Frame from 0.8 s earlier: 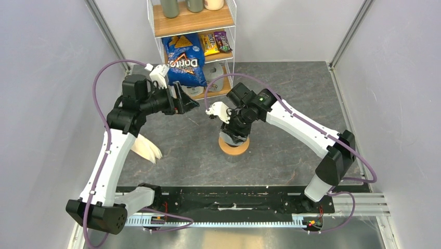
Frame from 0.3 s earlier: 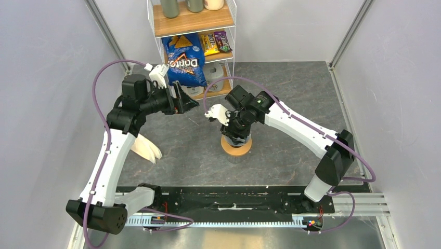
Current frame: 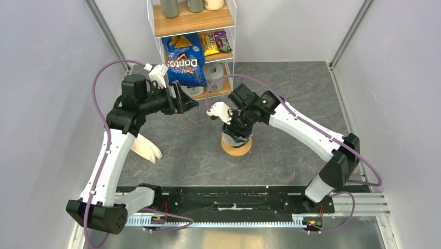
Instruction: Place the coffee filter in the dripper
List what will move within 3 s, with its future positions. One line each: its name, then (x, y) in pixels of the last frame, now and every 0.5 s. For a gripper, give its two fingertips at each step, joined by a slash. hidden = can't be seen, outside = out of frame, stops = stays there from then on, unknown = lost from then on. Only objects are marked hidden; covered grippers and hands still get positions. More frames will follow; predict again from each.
robot's left gripper: (185, 104)/(198, 103) (191, 110)/(200, 111) (214, 125)/(220, 127) (221, 128)/(224, 131) (215, 124)/(225, 130) (185, 93)/(198, 97) (163, 119)/(180, 121)
robot's right gripper: (236, 141)/(238, 133) (237, 136)/(239, 128) (250, 125)/(255, 118) (250, 134)/(253, 130) (247, 134)/(253, 126) (254, 111)/(268, 97) (279, 119)/(296, 114)

